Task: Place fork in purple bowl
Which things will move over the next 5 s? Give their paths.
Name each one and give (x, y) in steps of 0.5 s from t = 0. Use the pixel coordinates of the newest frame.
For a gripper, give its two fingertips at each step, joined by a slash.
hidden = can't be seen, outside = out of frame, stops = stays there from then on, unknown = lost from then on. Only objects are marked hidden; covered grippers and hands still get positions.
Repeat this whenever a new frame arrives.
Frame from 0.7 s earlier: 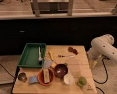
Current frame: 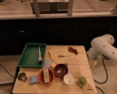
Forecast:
robot's right gripper: (91, 69)/(87, 55) (91, 69)/(87, 55) (89, 68)/(86, 55) (84, 66)/(81, 53) (80, 64)/(78, 52) (78, 63)/(75, 52) (76, 62)/(73, 51) (74, 61)/(71, 51) (72, 61)/(70, 50) (71, 60)/(69, 50) (71, 59)/(68, 50)

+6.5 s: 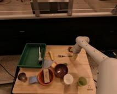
robot's right gripper: (73, 61)/(70, 52) (73, 61)/(71, 52) (74, 62)/(72, 53) (71, 62)/(68, 53) (68, 62)/(64, 54) (66, 60)/(64, 56) (66, 58)/(66, 58) (66, 58)/(66, 58) (67, 58)/(66, 57) (68, 55)/(68, 54) (68, 55)/(68, 54)

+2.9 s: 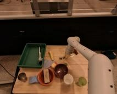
robot's right gripper: (66, 58)/(66, 58) (66, 58)/(66, 58) (66, 58)/(66, 58) (68, 55)/(67, 54) (68, 55)/(68, 54) (68, 55)/(67, 54) (68, 56)/(67, 54) (68, 56)/(67, 55) (68, 57)/(67, 56) (68, 58)/(67, 57) (68, 60)/(67, 59)

